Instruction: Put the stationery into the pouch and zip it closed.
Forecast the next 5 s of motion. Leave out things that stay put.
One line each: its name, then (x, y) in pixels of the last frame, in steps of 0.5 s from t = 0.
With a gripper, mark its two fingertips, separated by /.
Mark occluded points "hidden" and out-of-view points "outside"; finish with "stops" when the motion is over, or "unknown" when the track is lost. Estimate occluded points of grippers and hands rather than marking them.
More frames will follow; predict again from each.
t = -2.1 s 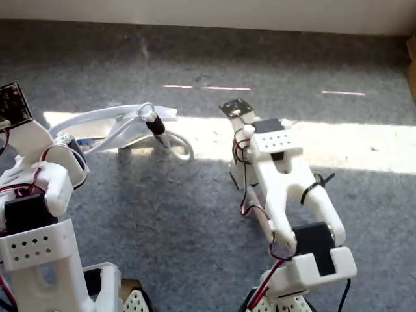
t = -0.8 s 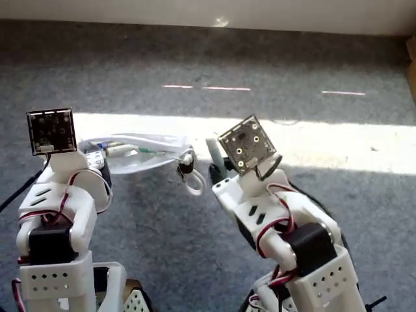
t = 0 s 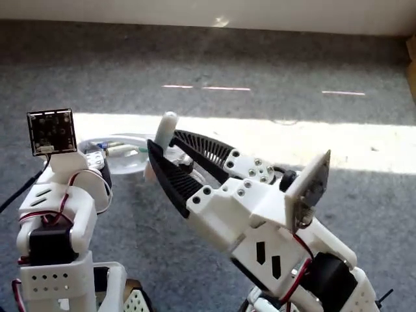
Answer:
pink pen with pale blue cap: (160, 147) (133, 123) (135, 143) (138, 154) (144, 156) (148, 149) (143, 151) (142, 151) (139, 150) (136, 150) (136, 146)
right gripper: (148, 140)/(174, 131) (120, 115)/(143, 105) (122, 139)/(136, 129) (128, 158)/(137, 144) (135, 165)/(146, 145) (143, 149)/(157, 132) (148, 135)/(154, 131) (146, 140)/(149, 138) (138, 151)/(141, 149) (130, 163)/(134, 161) (136, 161)/(140, 158)

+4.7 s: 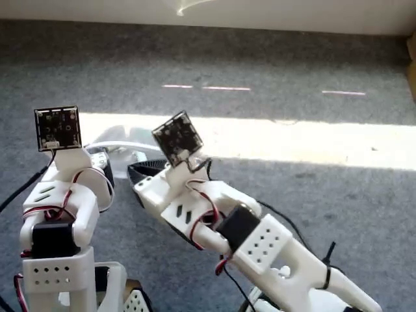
right gripper: (127, 168)/(131, 165) (142, 156)/(146, 153) (145, 166)/(148, 164) (164, 167)/(167, 164) (187, 164)/(192, 161) (184, 170)/(197, 164) (181, 170)/(199, 165) (176, 164)/(195, 160) (177, 166)/(196, 160) (175, 168)/(196, 159) (172, 166)/(193, 158)

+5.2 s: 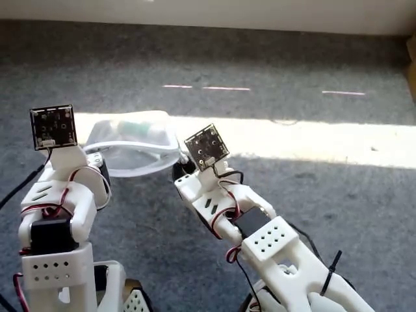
translucent mesh zipper pouch: (132, 143) (132, 143) (136, 144) (144, 142) (158, 135) (180, 127) (189, 126) (196, 123) (196, 123) (186, 129) (165, 161)
pink pen with pale blue cap: (137, 144) (137, 144) (141, 146) (149, 148) (165, 146) (185, 140) (192, 136) (196, 133) (196, 133) (188, 135) (161, 155)
left gripper: (83, 150)/(88, 151) (83, 150)/(88, 151) (84, 148)/(97, 149) (92, 139)/(122, 145) (126, 126)/(157, 136) (169, 123)/(200, 135) (183, 131)/(219, 145) (200, 141)/(233, 162) (192, 140)/(226, 160) (177, 144)/(214, 161) (166, 148)/(204, 167)
right gripper: (174, 164)/(194, 159) (172, 166)/(187, 162) (182, 178)/(193, 174) (189, 190)/(201, 182) (195, 202)/(205, 196) (196, 205)/(205, 199) (196, 205)/(205, 199) (196, 205)/(205, 200) (196, 205)/(205, 200) (202, 194)/(212, 190) (202, 197)/(213, 192)

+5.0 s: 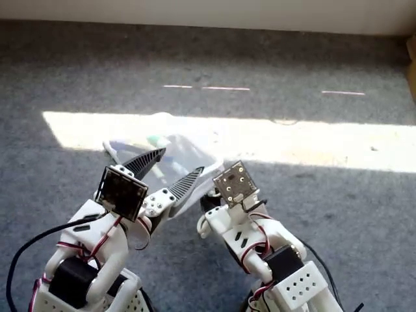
translucent mesh zipper pouch: (165, 161) (165, 161) (159, 151) (155, 156) (155, 142) (191, 147) (228, 160) (243, 147) (252, 143) (257, 146) (257, 148)
pink pen with pale blue cap: (161, 155) (159, 155) (158, 147) (156, 152) (153, 146) (191, 146) (212, 150) (229, 137) (236, 135) hidden hidden
left gripper: (166, 148)/(204, 167) (142, 151)/(183, 170) (128, 179)/(168, 209) (111, 172)/(147, 200) (94, 153)/(129, 168) (147, 135)/(176, 146) (162, 143)/(190, 156) (164, 158)/(195, 175) (184, 170)/(215, 203) (205, 175)/(231, 210) (218, 163)/(243, 196)
right gripper: (202, 197)/(213, 192) (201, 191)/(215, 185) (197, 160)/(209, 155) (191, 168)/(203, 162) (183, 211)/(193, 202) (180, 230)/(189, 221) (198, 212)/(208, 205) (225, 184)/(237, 180) (243, 174)/(256, 171) (252, 172)/(268, 171) (249, 173)/(265, 173)

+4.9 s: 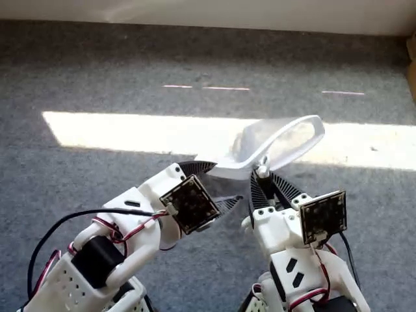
translucent mesh zipper pouch: (257, 146) (255, 155) (255, 155) (255, 155) (255, 155) (255, 155) (253, 153) (251, 151) (249, 150) (242, 145) (236, 149)
left gripper: (217, 163)/(242, 197) (222, 163)/(244, 194) (227, 161)/(244, 188) (226, 164)/(242, 188) (229, 168)/(239, 185) (227, 164)/(240, 187) (229, 167)/(238, 185) (231, 169)/(235, 182) (228, 169)/(231, 181) (218, 163)/(221, 175) (213, 167)/(215, 179)
right gripper: (252, 172)/(268, 171) (235, 181)/(252, 180) (235, 181)/(252, 180) (235, 181)/(252, 180) (235, 181)/(252, 180) (235, 181)/(252, 180) (241, 177)/(258, 177) (247, 174)/(264, 174) (255, 170)/(270, 165) (263, 164)/(277, 159) (271, 155)/(285, 148)

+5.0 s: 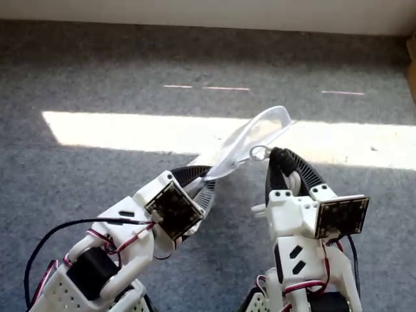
translucent mesh zipper pouch: (236, 149) (225, 157) (219, 155) (204, 141) (199, 137) stops
left gripper: (213, 167)/(215, 179) (204, 173)/(207, 184) (195, 173)/(199, 183) (175, 163)/(183, 170) (168, 160)/(178, 164) (169, 159)/(178, 164) stops
right gripper: (271, 155)/(285, 148) (280, 146)/(293, 142) (317, 138)/(327, 139) (314, 145)/(340, 146) (254, 169)/(287, 158) (216, 200)/(248, 176) (190, 191)/(220, 167) (185, 175)/(213, 154) (191, 162)/(217, 143) (197, 149)/(222, 133) (192, 149)/(209, 140)

